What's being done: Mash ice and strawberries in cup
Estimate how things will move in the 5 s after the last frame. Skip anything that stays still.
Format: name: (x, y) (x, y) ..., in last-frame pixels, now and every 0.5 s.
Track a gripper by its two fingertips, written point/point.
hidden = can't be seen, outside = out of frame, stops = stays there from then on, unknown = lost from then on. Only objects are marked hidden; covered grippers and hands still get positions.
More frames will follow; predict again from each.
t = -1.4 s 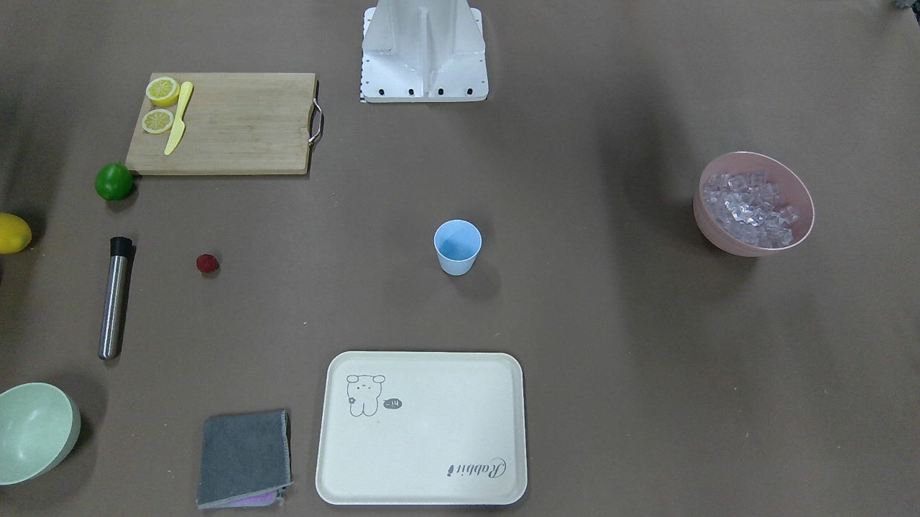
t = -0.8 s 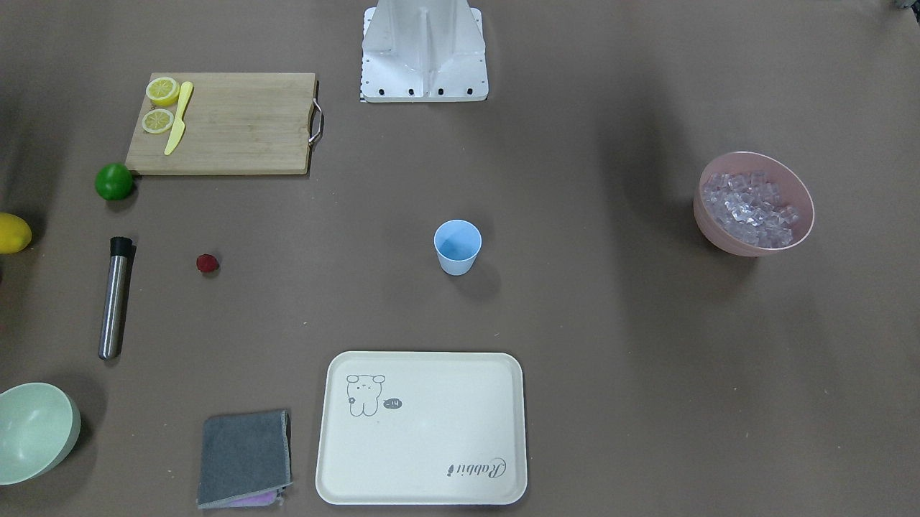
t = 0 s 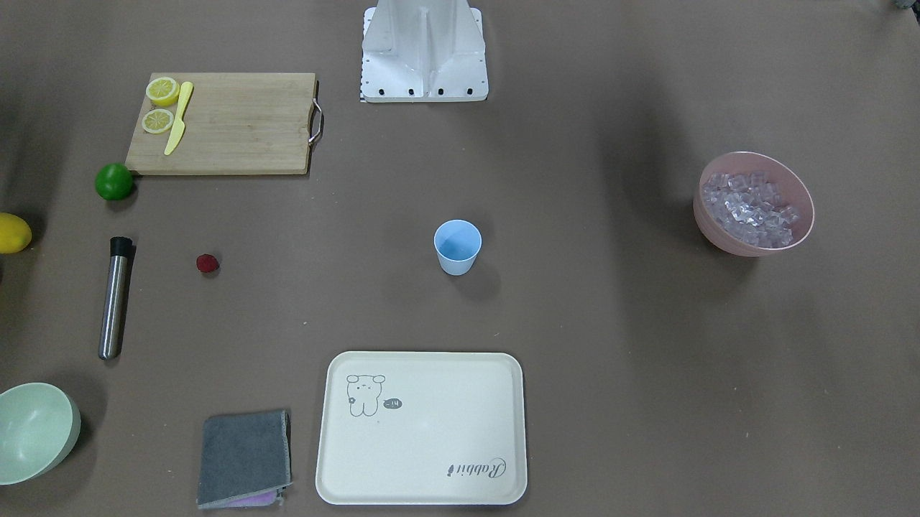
robot's left gripper: outside outside outside outside outside outside outside outside outside (906, 178)/(853, 182) (818, 179)/(770, 185)

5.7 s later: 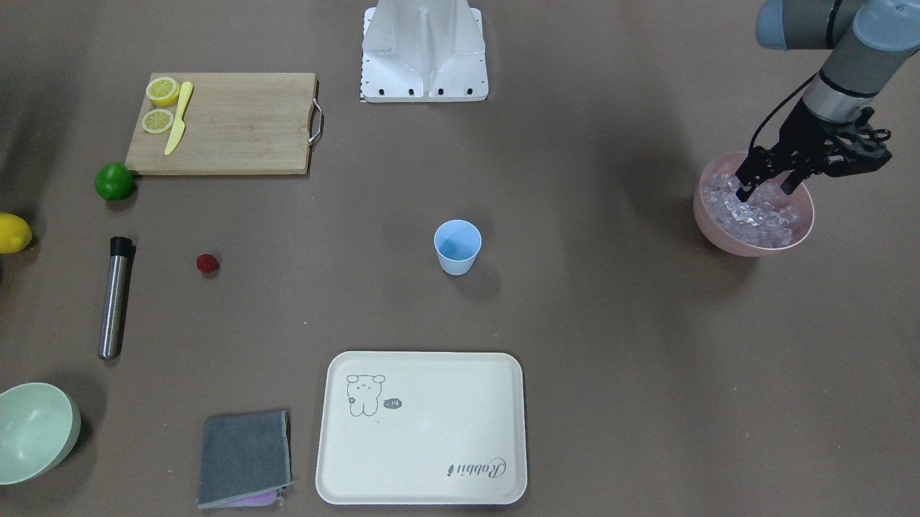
clear ice cube: (743, 210) (743, 210) (743, 210) (743, 210) (743, 210) (743, 210) (743, 210) (729, 214) (697, 223) (665, 232) (592, 231)
robot's left gripper: (785, 192)/(742, 198) (770, 198)/(732, 203) (761, 202)/(726, 206) (761, 207)/(727, 210) (756, 209)/(729, 212) (756, 209)/(729, 211) (754, 209)/(730, 212) (745, 209)/(735, 210) (757, 201)/(746, 202) (731, 220)/(721, 220) (578, 231)/(567, 231)

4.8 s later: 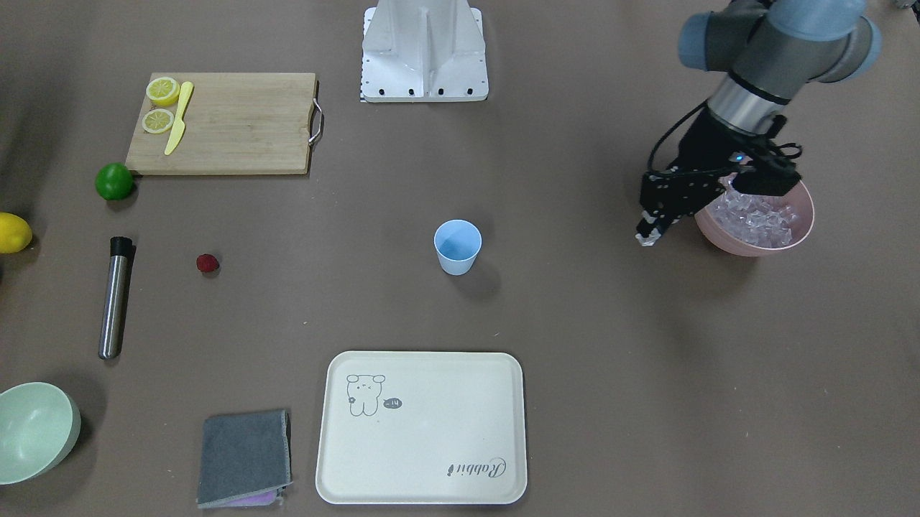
clear ice cube: (647, 237) (521, 224) (466, 221) (460, 232) (459, 252) stops
robot's left gripper: (655, 234)/(645, 234) (505, 220)/(494, 220) (468, 217)/(456, 217) (465, 226)/(454, 226) (481, 224)/(442, 226) (517, 207)/(464, 208) (647, 205)/(589, 205) (777, 221)/(717, 216) (815, 216)/(758, 212) (808, 207)/(754, 198) (804, 201)/(751, 187)

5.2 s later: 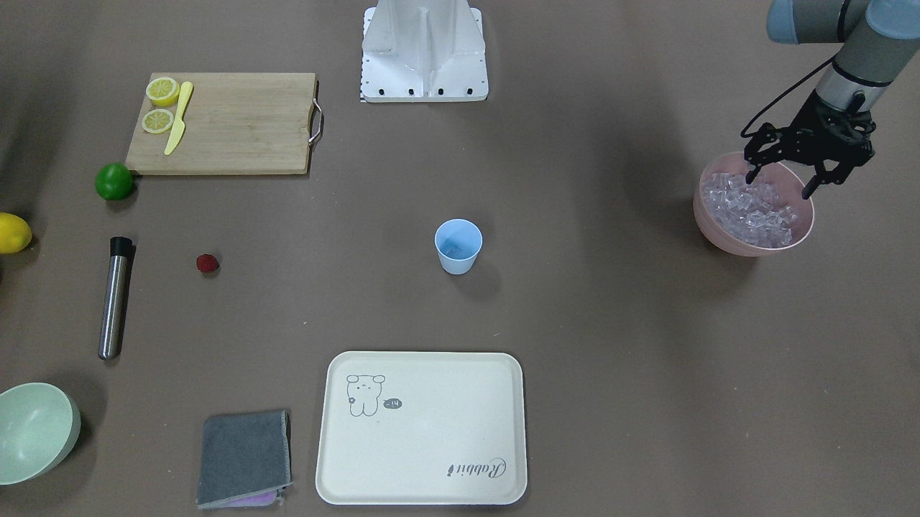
robot's left gripper: (803, 196)/(750, 182) (797, 198)/(751, 183) (793, 195)/(756, 184) (789, 197)/(756, 187) (787, 199)/(754, 189) (786, 200)/(754, 190) (785, 199)/(752, 188) (778, 196)/(750, 186) (776, 196)/(752, 187) (768, 194)/(757, 191) (761, 187)/(761, 187)

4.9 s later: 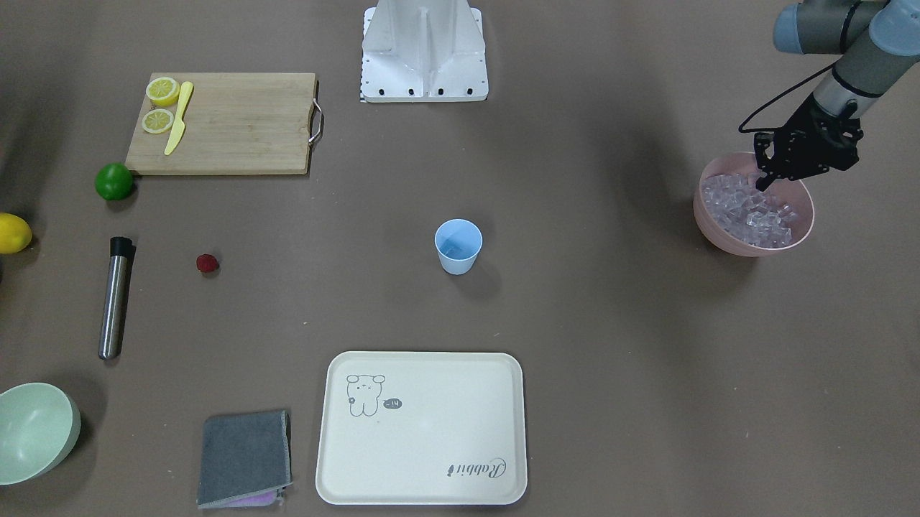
robot's left gripper: (760, 188)/(760, 188) (775, 189)/(764, 185) (798, 196)/(754, 184) (802, 220)/(755, 211) (802, 244)/(753, 236) (806, 251)/(757, 243) (804, 246)/(754, 238) (789, 239)/(740, 231) (782, 234)/(734, 225) stops

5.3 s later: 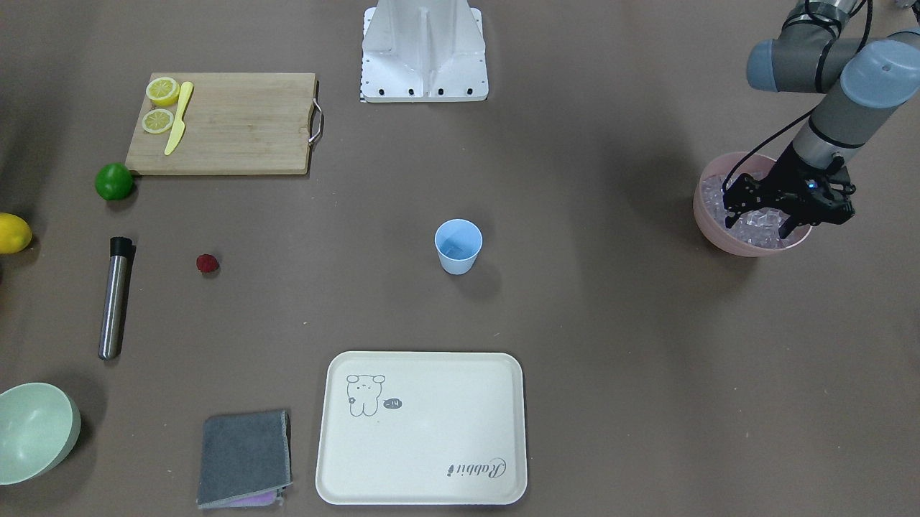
robot's left gripper: (780, 235)/(730, 225) (780, 235)/(729, 226) (776, 235)/(726, 225) (771, 235)/(727, 226) (758, 234)/(732, 229) (755, 230)/(733, 225) (772, 227)/(726, 217) (772, 235)/(723, 224) (769, 240)/(719, 229) (761, 240)/(719, 230) (744, 236)/(729, 232)

